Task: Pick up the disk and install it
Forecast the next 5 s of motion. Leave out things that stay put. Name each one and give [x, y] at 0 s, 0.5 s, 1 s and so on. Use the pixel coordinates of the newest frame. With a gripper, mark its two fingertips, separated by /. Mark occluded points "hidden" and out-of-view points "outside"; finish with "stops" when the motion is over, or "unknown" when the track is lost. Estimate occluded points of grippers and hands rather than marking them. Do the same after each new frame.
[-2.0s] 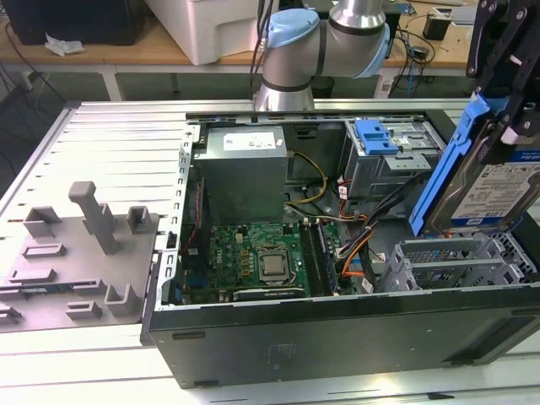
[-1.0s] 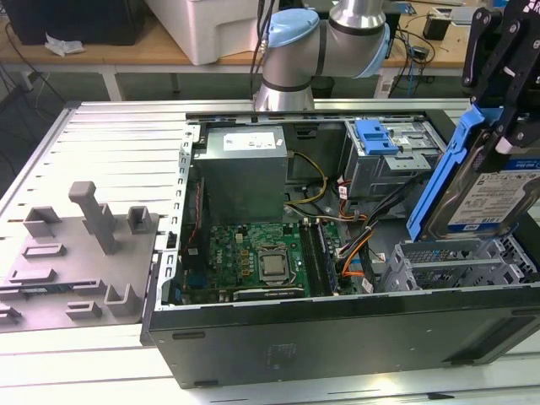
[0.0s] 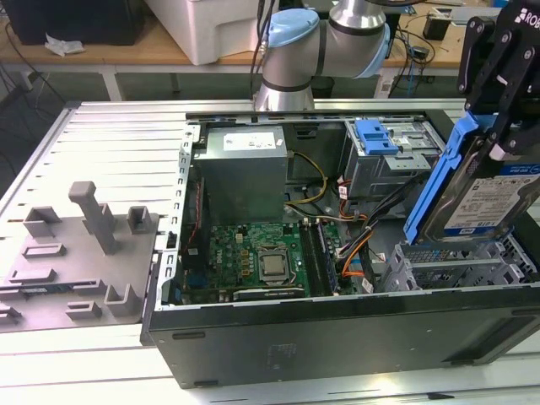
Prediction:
hard disk in blue caddy: [487, 183] [485, 185] [484, 187] [484, 189] [485, 192] [485, 195] stops
gripper: [464, 152]/[479, 172] [462, 155]/[477, 175] [462, 156]/[477, 176] [462, 158]/[476, 178] [463, 162]/[478, 182] [463, 164]/[478, 184] stops

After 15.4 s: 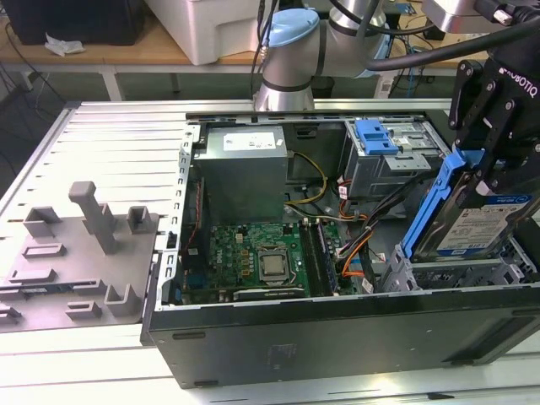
hard disk in blue caddy: [477, 210] [478, 209] [478, 207] [479, 206] [480, 205] [481, 203] stops
gripper: [456, 181]/[468, 201] [457, 179]/[469, 200] [457, 178]/[470, 199] [458, 176]/[471, 197] [460, 174]/[473, 194] [460, 173]/[473, 193] stops

